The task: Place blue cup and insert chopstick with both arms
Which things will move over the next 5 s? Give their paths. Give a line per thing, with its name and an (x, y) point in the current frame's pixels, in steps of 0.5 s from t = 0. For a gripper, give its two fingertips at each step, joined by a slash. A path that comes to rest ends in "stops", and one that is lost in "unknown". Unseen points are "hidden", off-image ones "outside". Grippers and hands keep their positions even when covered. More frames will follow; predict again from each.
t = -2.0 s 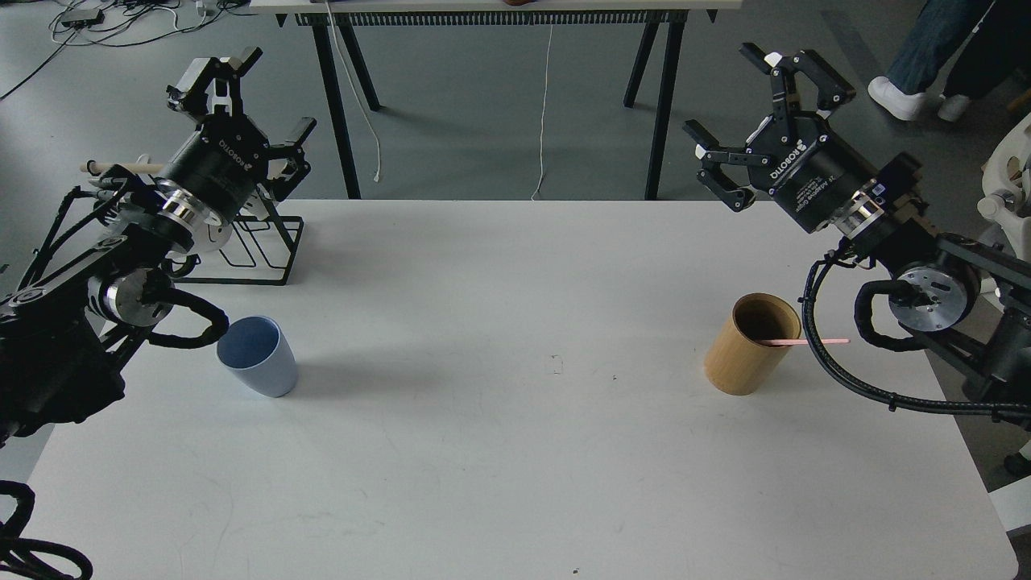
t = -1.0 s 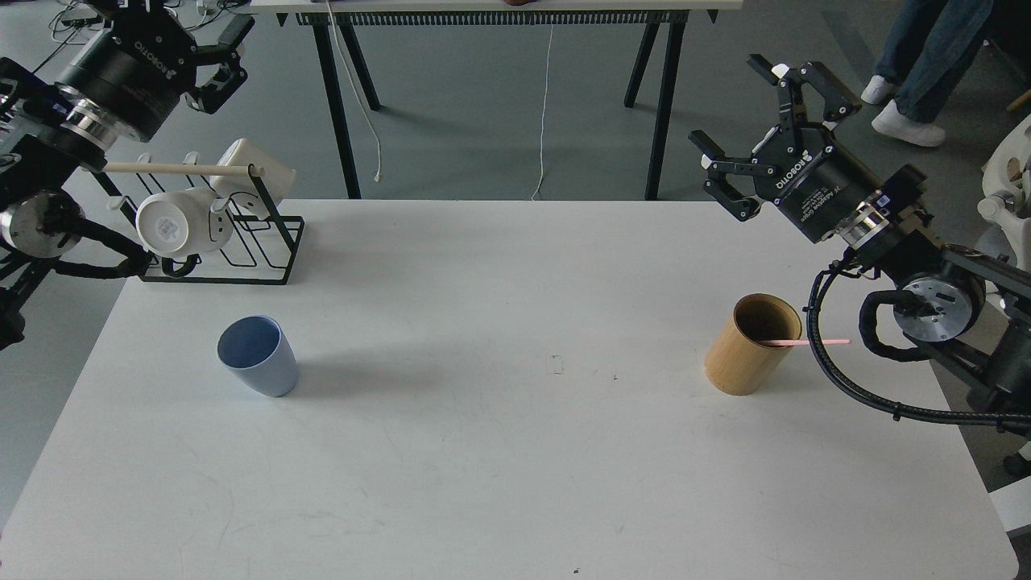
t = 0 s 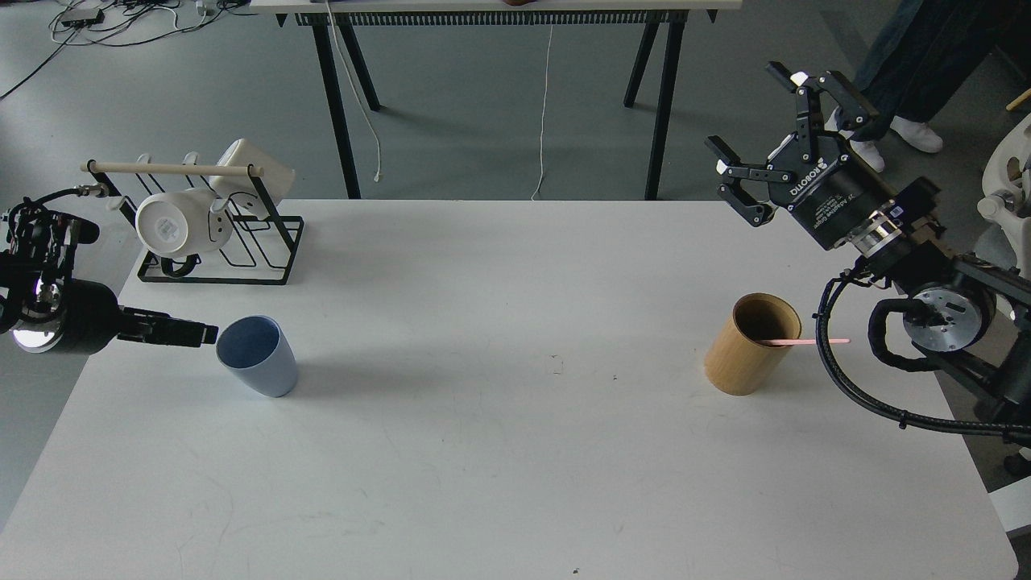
blue cup: (258, 356) (258, 356) (259, 355) (261, 353) (328, 340) (420, 325) (513, 310) (533, 328) stops
robot's left gripper: (210, 335)/(154, 325) (225, 333)/(172, 323) (235, 342)/(207, 338) (227, 335)/(227, 335) (324, 266)/(324, 266) (477, 270)/(476, 270) (493, 286)/(490, 284) (516, 305)/(503, 294) (518, 227)/(473, 227) (460, 69)/(482, 132) (379, 22)/(429, 88)
robot's right gripper: (767, 72)/(711, 139) (775, 76)/(719, 143) (782, 87)/(728, 152) (786, 94)/(732, 157) (816, 79)/(758, 142) (880, 45)/(810, 107) (881, 62)/(812, 121) (884, 67)/(816, 126) (882, 59)/(816, 121) (953, 40)/(949, 94) (880, 245)/(929, 231)

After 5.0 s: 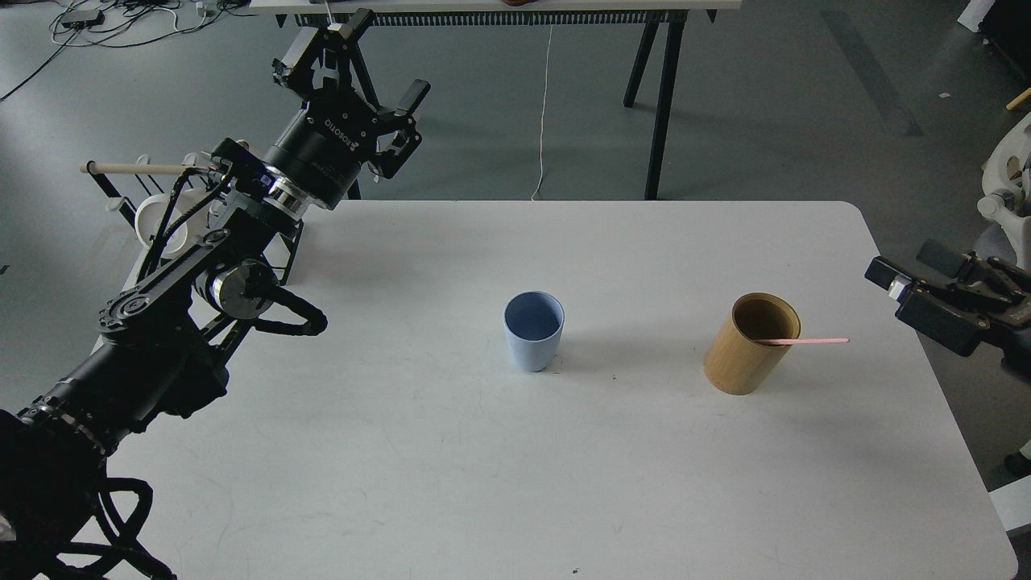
pink chopstick: (784, 343) (784, 343) (784, 343) (785, 343) (791, 336) (815, 303) (825, 242) (702, 234) (620, 250) (592, 272) (565, 308)
robot's left gripper: (379, 23)/(429, 89) (378, 44)/(427, 108) (377, 55)/(425, 118) (374, 60)/(421, 122) (371, 68)/(418, 129) (371, 76)/(417, 137) (371, 84)/(416, 144) (370, 97)/(413, 156) (376, 101)/(419, 160) (376, 109)/(418, 166) (375, 116)/(417, 172)
robot's right gripper: (878, 251)/(926, 237) (831, 324)/(875, 310) (797, 342)/(828, 330) (791, 337)/(806, 331) (797, 331)/(803, 329) (831, 293)/(836, 292) (861, 217)/(863, 217) (738, 213)/(740, 213) (639, 221)/(641, 221) (611, 243)/(613, 242) (587, 263)/(608, 251)

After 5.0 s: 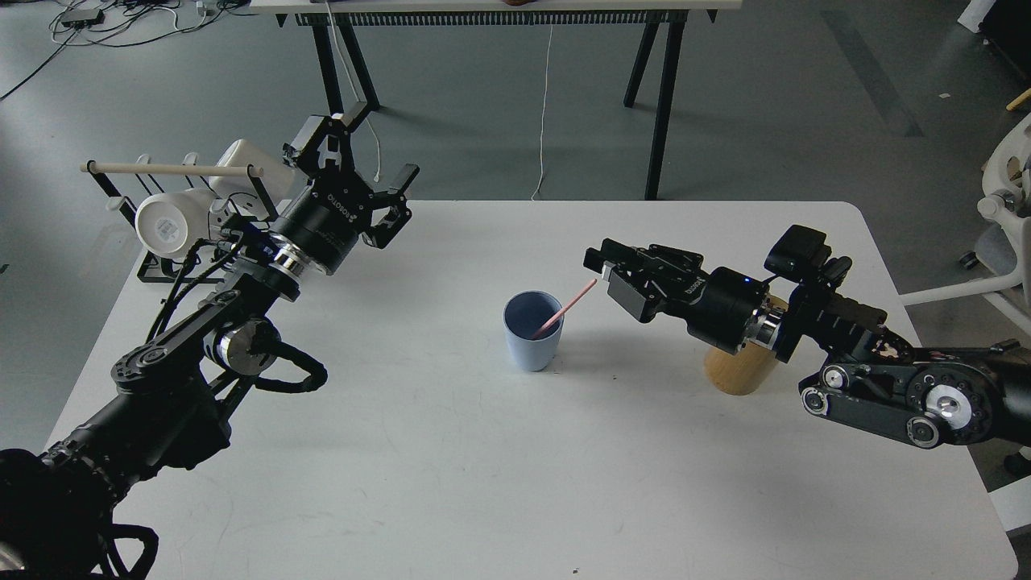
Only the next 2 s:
robot's left gripper: (375, 116)/(417, 173) (378, 116)/(421, 173) (330, 76)/(383, 135) (273, 75)/(325, 136) (237, 9)/(296, 78)
robot's right gripper: (586, 262)/(608, 249) (594, 187)/(630, 184) (693, 19)/(673, 89) (664, 69)/(622, 146) (739, 78)/(681, 149)

